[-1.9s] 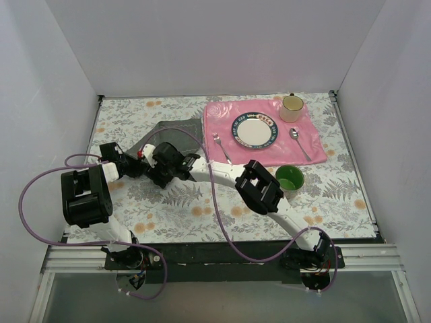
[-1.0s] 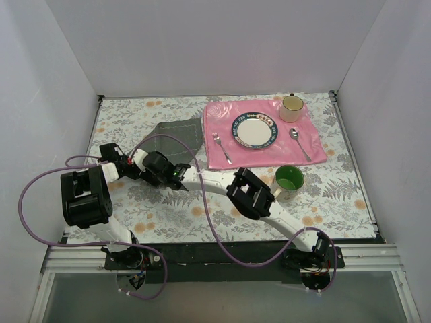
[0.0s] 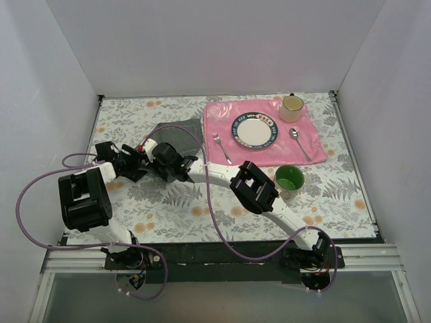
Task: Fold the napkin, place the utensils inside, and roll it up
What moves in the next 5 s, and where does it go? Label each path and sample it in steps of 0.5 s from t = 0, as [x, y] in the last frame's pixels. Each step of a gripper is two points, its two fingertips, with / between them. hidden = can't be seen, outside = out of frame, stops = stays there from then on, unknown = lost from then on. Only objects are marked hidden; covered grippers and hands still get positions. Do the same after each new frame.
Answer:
robot's left gripper: [146, 172]/[151, 157] [146, 168]/[151, 153] [146, 168]/[150, 156] [147, 168]/[149, 162] [147, 168]/[150, 161] [140, 176]/[145, 164] [137, 182]/[144, 164] [140, 176]/[145, 158] [137, 180]/[143, 164] [146, 164]/[148, 159] [150, 166]/[151, 161]
robot's right gripper: [155, 170]/[157, 168] [156, 170]/[158, 169] [156, 170]/[158, 169] [158, 172]/[159, 170] [156, 177]/[161, 169] [159, 173]/[161, 171] [161, 172]/[162, 171] [162, 172]/[163, 172] [157, 179]/[165, 172] [157, 177]/[165, 170] [163, 171]/[163, 171]

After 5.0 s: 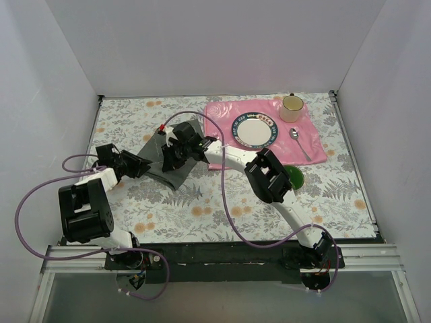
robot's left gripper: [150, 166]/[151, 161] [148, 173]/[151, 168] [147, 170]/[150, 163] [147, 176]/[151, 165] [145, 175]/[150, 163] [144, 179]/[147, 167] [135, 175]/[136, 163] [135, 177]/[137, 165] [139, 179]/[142, 165] [134, 181]/[137, 169] [138, 181]/[139, 177]
robot's right gripper: [163, 171]/[163, 171] [164, 175]/[164, 174] [162, 171]/[162, 170] [162, 173]/[163, 173] [162, 173]/[162, 173] [162, 173]/[171, 164] [162, 186]/[168, 175] [164, 178]/[169, 169] [161, 182]/[166, 175] [164, 184]/[168, 176] [166, 175]/[170, 168]

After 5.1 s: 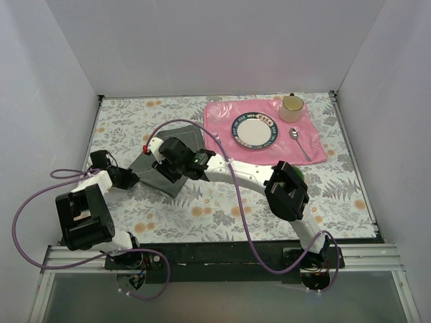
robot's left gripper: [138, 179]/[139, 177] [139, 171]/[139, 169] [128, 175]/[133, 160] [133, 185]/[136, 171] [134, 185]/[136, 171] [133, 185]/[135, 170] [141, 186]/[143, 170] [146, 184]/[147, 169] [148, 181]/[149, 168] [148, 178]/[148, 173] [148, 178]/[148, 176]
robot's right gripper: [166, 175]/[170, 168] [165, 176]/[169, 169] [155, 182]/[162, 169] [155, 191]/[159, 183] [156, 189]/[159, 181] [156, 185]/[158, 181] [158, 181]/[158, 181] stops

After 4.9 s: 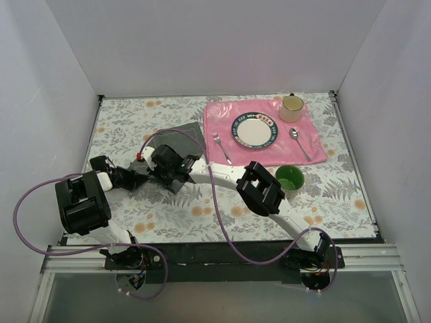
robot's left gripper: [148, 178]/[148, 176] [148, 179]/[148, 177] [148, 179]/[148, 177] [148, 179]/[148, 178] [148, 179]/[148, 178] [140, 173]/[143, 162] [140, 178]/[145, 161] [145, 182]/[149, 165] [146, 174]/[147, 168] [142, 171]/[147, 157] [155, 169]/[156, 167]
robot's right gripper: [159, 181]/[160, 180] [156, 186]/[161, 177] [154, 185]/[159, 174] [156, 183]/[159, 176] [157, 178]/[157, 178] [157, 177]/[157, 177] [164, 177]/[164, 177] [165, 177]/[165, 177] [166, 176]/[166, 176] [168, 174]/[168, 174] [169, 173]/[169, 173]

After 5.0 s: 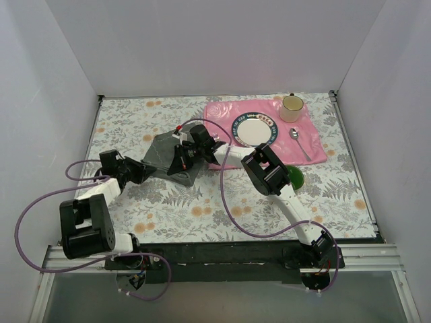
robot's right gripper: [169, 173]/[169, 173] [169, 173]/[169, 173] [169, 173]/[169, 173] [169, 173]/[169, 173] [169, 172]/[169, 172] [168, 167]/[175, 164] [173, 163]/[178, 159] [183, 172]/[186, 170] [187, 167]/[191, 164] [170, 168]/[174, 163] [183, 172]/[187, 168]

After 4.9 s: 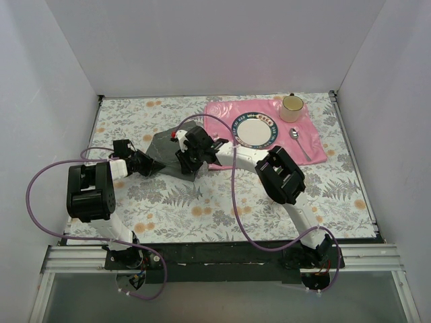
dark grey napkin: [176, 152] [176, 152] [178, 152] [178, 152] [178, 152] [177, 151] [173, 158] [171, 165] stops
robot's left gripper: [163, 166]/[164, 165] [160, 164]/[161, 163] [161, 164]/[162, 163] [160, 164]/[161, 163] [160, 164]/[161, 163] [157, 164]/[159, 161] [143, 174]/[149, 162] [154, 186]/[157, 174] [155, 183]/[155, 181] stops
robot's right gripper: [183, 172]/[187, 169] [183, 171]/[187, 168] [171, 176]/[178, 160] [165, 175]/[168, 166] [170, 176]/[174, 165] [170, 173]/[171, 171] [166, 177]/[168, 176] [164, 186]/[166, 186] [165, 186]/[167, 185] [163, 187]/[170, 174] [166, 192]/[169, 183]

